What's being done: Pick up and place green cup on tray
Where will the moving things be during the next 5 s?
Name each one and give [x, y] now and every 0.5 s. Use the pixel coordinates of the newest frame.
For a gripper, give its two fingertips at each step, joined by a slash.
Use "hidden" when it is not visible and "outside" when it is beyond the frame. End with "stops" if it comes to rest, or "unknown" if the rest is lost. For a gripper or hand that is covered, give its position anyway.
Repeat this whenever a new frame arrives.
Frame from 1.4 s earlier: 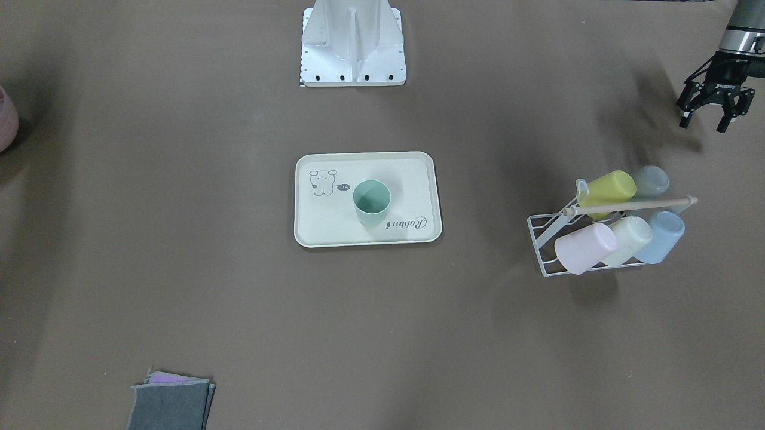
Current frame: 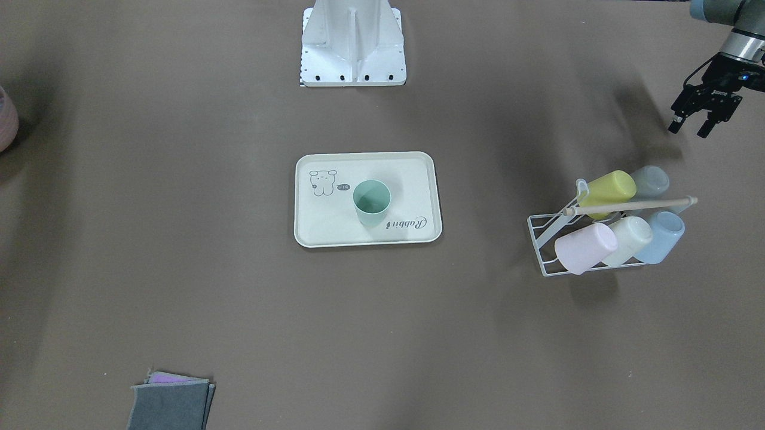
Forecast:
robot's left gripper: [701, 137]/[673, 132] [699, 148]/[675, 145] [720, 163]/[701, 164] outside/[742, 185] outside outside outside outside outside outside outside

